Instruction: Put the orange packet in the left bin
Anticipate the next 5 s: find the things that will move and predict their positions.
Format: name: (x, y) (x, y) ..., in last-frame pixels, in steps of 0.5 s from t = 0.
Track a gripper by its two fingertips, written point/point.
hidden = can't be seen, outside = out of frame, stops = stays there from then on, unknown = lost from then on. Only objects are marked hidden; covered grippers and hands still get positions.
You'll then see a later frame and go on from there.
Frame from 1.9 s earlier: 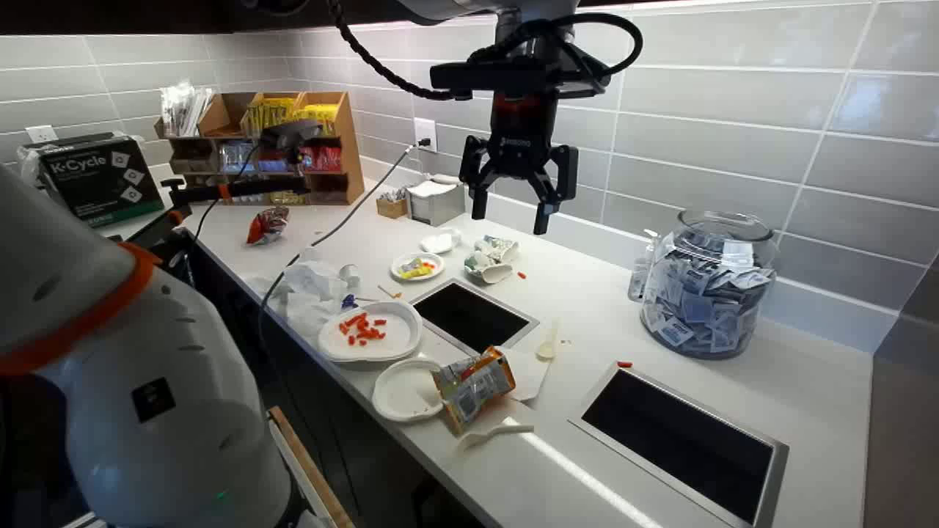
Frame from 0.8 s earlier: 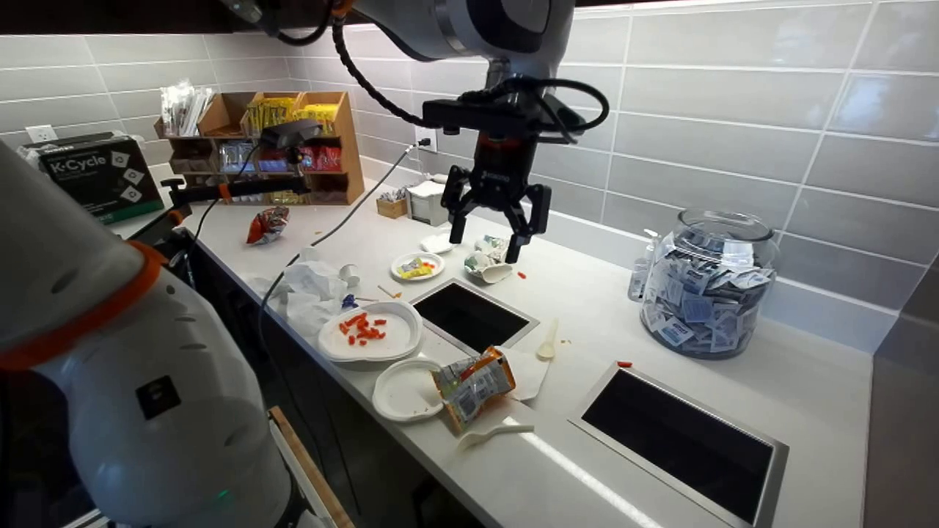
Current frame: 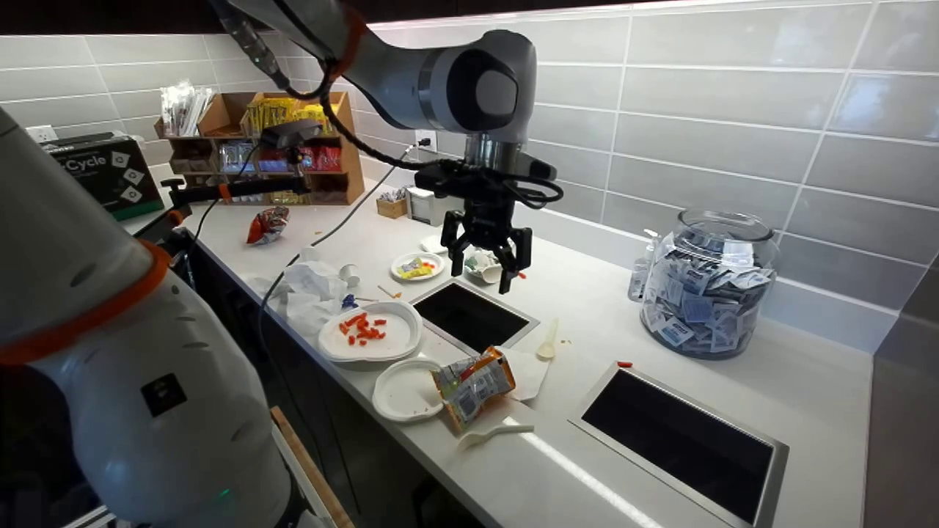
orange snack packet: (472, 386) (472, 386) (472, 386) (472, 386) (472, 386) (472, 386) (472, 385) (476, 383) (483, 380) (481, 368) (471, 345)
gripper: (504, 293)/(459, 278) (491, 313)/(449, 290) (495, 344)/(453, 319) (498, 364)/(456, 339) (496, 377)/(456, 351) (494, 385)/(456, 358) (498, 386)/(461, 358) (492, 387)/(473, 371) (489, 382)/(489, 381) (486, 376)/(485, 375) (478, 353)/(478, 353)

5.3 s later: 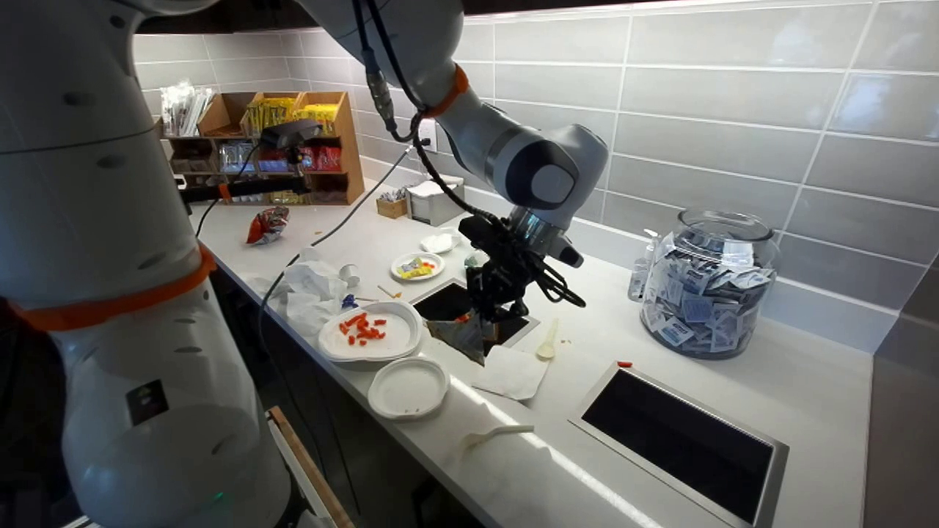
orange snack packet: (465, 333) (449, 307) (439, 275) (455, 261) (465, 254) (477, 311) hidden hidden hidden hidden hidden
gripper: (473, 334)/(473, 334) (459, 308)/(458, 308) (448, 275)/(448, 275) (463, 262)/(462, 262) (471, 252)/(471, 252) (480, 252)/(461, 247) (490, 246)/(450, 238) (488, 242)/(448, 231) (482, 249)/(438, 237) (474, 243)/(427, 230) (471, 235)/(422, 222)

